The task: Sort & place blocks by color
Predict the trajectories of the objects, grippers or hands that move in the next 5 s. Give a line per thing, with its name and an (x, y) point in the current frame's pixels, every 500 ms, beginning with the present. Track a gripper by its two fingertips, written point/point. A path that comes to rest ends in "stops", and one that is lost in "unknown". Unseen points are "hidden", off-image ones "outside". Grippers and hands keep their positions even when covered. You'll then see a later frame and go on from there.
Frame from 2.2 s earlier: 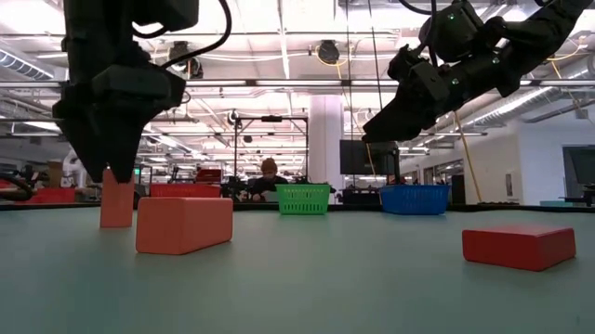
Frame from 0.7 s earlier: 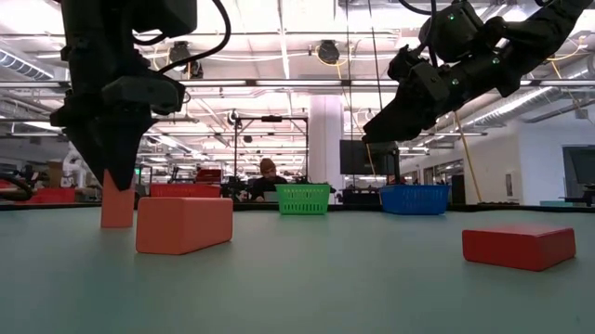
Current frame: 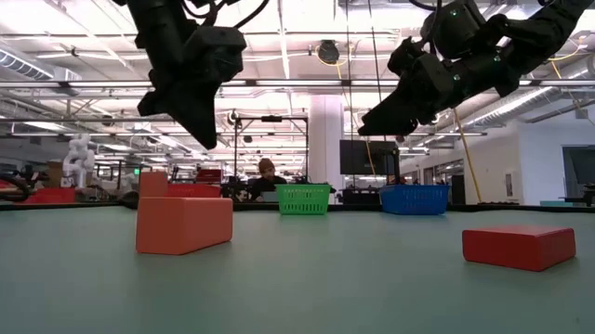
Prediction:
small orange block: (153, 199) (153, 199) (153, 199) (154, 199) (202, 163) (282, 105) (322, 65) (333, 45) stops
robot's left gripper: (213, 148)/(213, 148) (172, 158)/(189, 152) (149, 199)/(166, 208) (150, 203)/(161, 210) (191, 187)/(200, 188) (310, 100)/(319, 89) (332, 65)/(339, 50) (338, 50)/(344, 34) stops
robot's right gripper: (362, 121)/(359, 132) (363, 122)/(360, 133) (364, 123)/(360, 134) (364, 123)/(361, 134) (361, 117)/(358, 129) (358, 65)/(344, 67) (344, 51)/(344, 43) (344, 40)/(344, 35) (344, 35)/(344, 35) (346, 37)/(343, 32) (339, 46)/(341, 40)

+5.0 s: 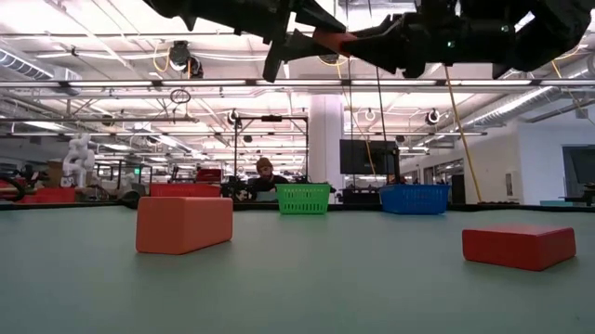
small orange block: (335, 41) (336, 41) (342, 57) (348, 74) (351, 83) hidden hidden hidden hidden hidden hidden
robot's left gripper: (338, 48)/(345, 31) (338, 48)/(345, 31) (338, 48)/(345, 31) (323, 58)/(334, 34) (286, 55)/(298, 36) (298, 84)/(313, 71) (298, 92)/(314, 79) (289, 101)/(304, 87) (274, 105)/(291, 88) (272, 85)/(290, 60) (270, 84)/(289, 59)
robot's right gripper: (339, 46)/(341, 40) (332, 45)/(335, 41) (333, 49)/(335, 46) (337, 65)/(341, 61) (379, 126)/(386, 120) (405, 170)/(414, 168) (395, 164)/(414, 163) (371, 138)/(371, 152) (450, 121)/(405, 144) (532, 139)/(454, 152) (560, 260)/(449, 245)

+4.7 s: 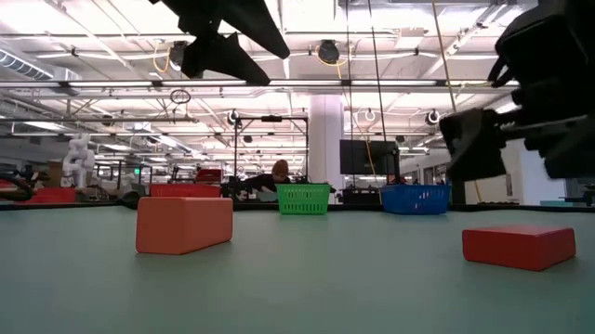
thick red block: (519, 247) (515, 247) (447, 182) (379, 118) (340, 81) (343, 82) (336, 80) (294, 77) (230, 99) (191, 149) hidden
robot's left gripper: (271, 83)/(289, 57) (269, 85)/(288, 60) (270, 84)/(287, 60) (285, 51)/(293, 41) (327, 53)/(325, 77) (332, 55)/(333, 67) (328, 65)/(328, 69) (284, 63)/(285, 68) (213, 99)/(215, 101) (186, 146)/(189, 148) (183, 152)/(196, 159)
robot's right gripper: (536, 174)/(449, 180) (548, 271)/(452, 255) (475, 241)/(438, 232) (339, 94)/(335, 98) (336, 72)/(329, 89) (336, 69)/(328, 87) (335, 67)/(326, 89) (337, 86)/(326, 117) (344, 116)/(335, 143) stops

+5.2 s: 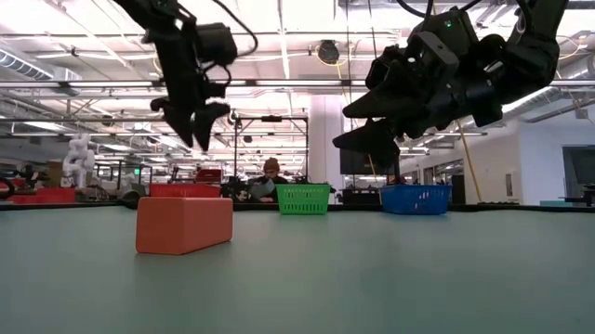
thin red block: hidden hidden hidden hidden hidden (41, 173) (105, 158) (189, 147) (187, 183) hidden hidden
robot's left gripper: (192, 146)/(206, 150) (238, 92)/(247, 75) (100, 126)/(96, 115) outside outside outside (154, 137)/(162, 135) (177, 157)/(187, 156) (178, 174)/(195, 173) (205, 147)/(223, 136) (204, 121)/(227, 93)

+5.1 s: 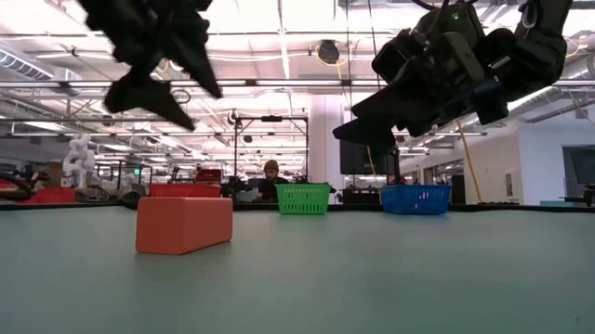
large orange block: (184, 225) (184, 225) (184, 224) (184, 223) (200, 221) (301, 145) (334, 116) (348, 99) (359, 110) (373, 139) (386, 168)
robot's left gripper: (197, 128)/(222, 96) (236, 136)/(277, 85) (165, 210)/(214, 196) (145, 226)/(179, 225) (179, 223)/(196, 222) (284, 152)/(298, 145) (324, 121)/(336, 114) (331, 114)/(343, 106) (326, 114)/(342, 103) (266, 133)/(280, 128) (289, 125)/(305, 117)
robot's right gripper: (352, 114)/(336, 135) (351, 124)/(336, 143) (354, 124)/(340, 142) (356, 126)/(341, 145) (356, 126)/(341, 145) (365, 82)/(339, 102) (347, 75)/(330, 97) (353, 80)/(334, 101) (348, 95)/(338, 102) (337, 155)/(340, 154) (381, 168)/(386, 167)

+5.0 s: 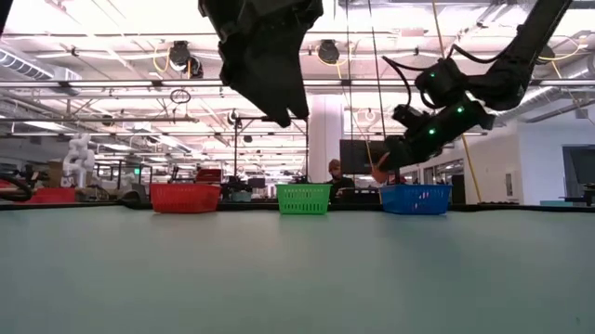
large orange block: (386, 168) (400, 180) hidden hidden hidden hidden hidden hidden hidden hidden hidden
green block: hidden hidden hidden hidden hidden hidden hidden hidden hidden (439, 81) (407, 50)
robot's left gripper: (289, 125)/(305, 117) (293, 123)/(310, 116) (297, 121)/(315, 117) (340, 99)/(360, 90) (323, 88)/(340, 81) (317, 94)/(333, 88) (317, 94)/(333, 88) (317, 94)/(333, 87) (318, 93)/(334, 86) (322, 89)/(338, 82) (358, 29)/(380, 15)
robot's right gripper: (381, 168)/(386, 167) (399, 175)/(411, 174) (385, 154)/(400, 161) (448, 180)/(459, 195) (545, 200)/(569, 214) outside outside outside outside (495, 83)/(496, 100) (397, 11)/(400, 22)

